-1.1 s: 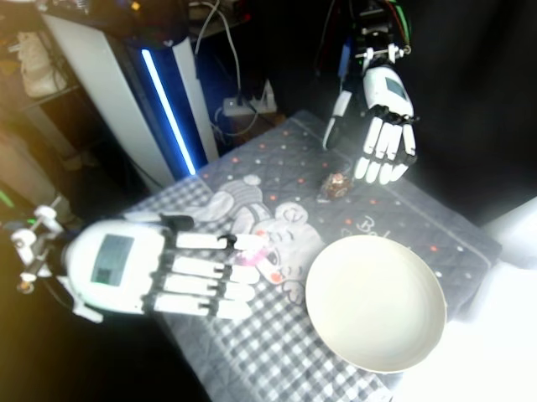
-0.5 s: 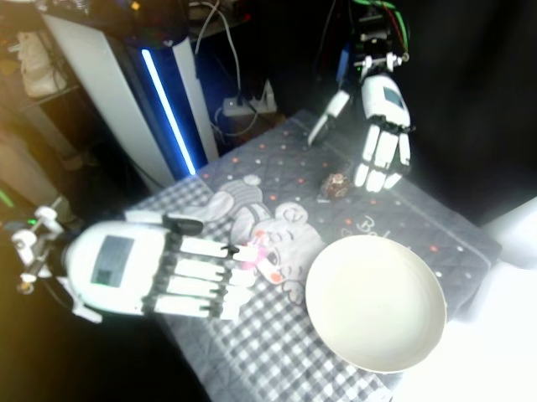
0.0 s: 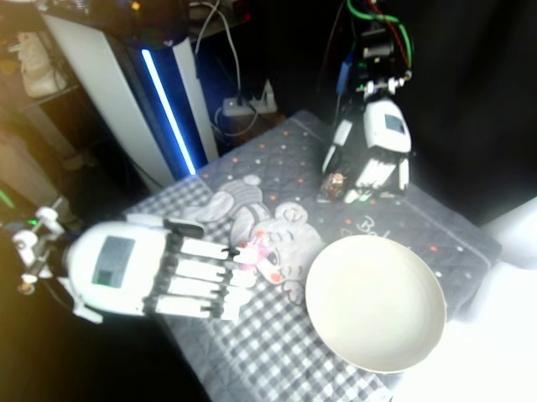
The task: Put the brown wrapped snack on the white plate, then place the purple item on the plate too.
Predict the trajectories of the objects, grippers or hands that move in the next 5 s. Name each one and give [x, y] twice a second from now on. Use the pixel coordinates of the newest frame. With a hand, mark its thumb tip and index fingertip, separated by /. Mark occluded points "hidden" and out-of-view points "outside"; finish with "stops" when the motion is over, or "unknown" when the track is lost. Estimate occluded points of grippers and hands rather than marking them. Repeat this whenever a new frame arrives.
brown wrapped snack: [335, 186] [338, 186] [375, 198] [384, 249] [376, 267] [381, 264] [383, 263] stops
left robot hand: [203, 232]/[256, 256] [204, 232]/[255, 257] [206, 231]/[258, 256] [207, 232]/[258, 256] [209, 229]/[261, 251] [222, 221]/[280, 238] [231, 230]/[280, 248] [236, 244]/[272, 267] [252, 245]/[283, 260] [329, 243]/[376, 262] [335, 242]/[431, 272]
right robot hand: [324, 174]/[347, 201] [326, 192]/[340, 202] [359, 213]/[382, 222] [358, 231]/[402, 261] [334, 205]/[390, 256] [324, 168]/[367, 208] [317, 152]/[355, 188] stops

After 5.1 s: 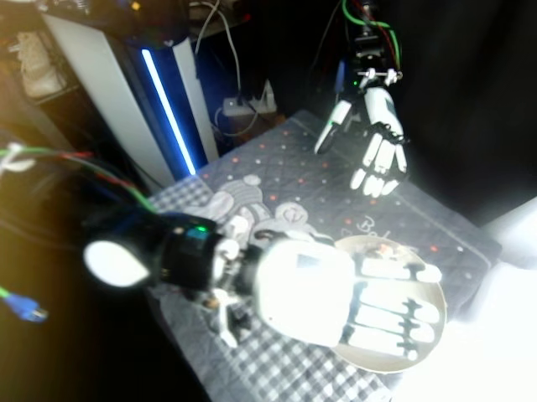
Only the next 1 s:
left robot hand: [332, 242]/[441, 274] [272, 190]/[372, 197] [199, 168]/[239, 183]
right robot hand: [316, 152]/[353, 188] [332, 129]/[378, 154] [327, 94]/[389, 116]

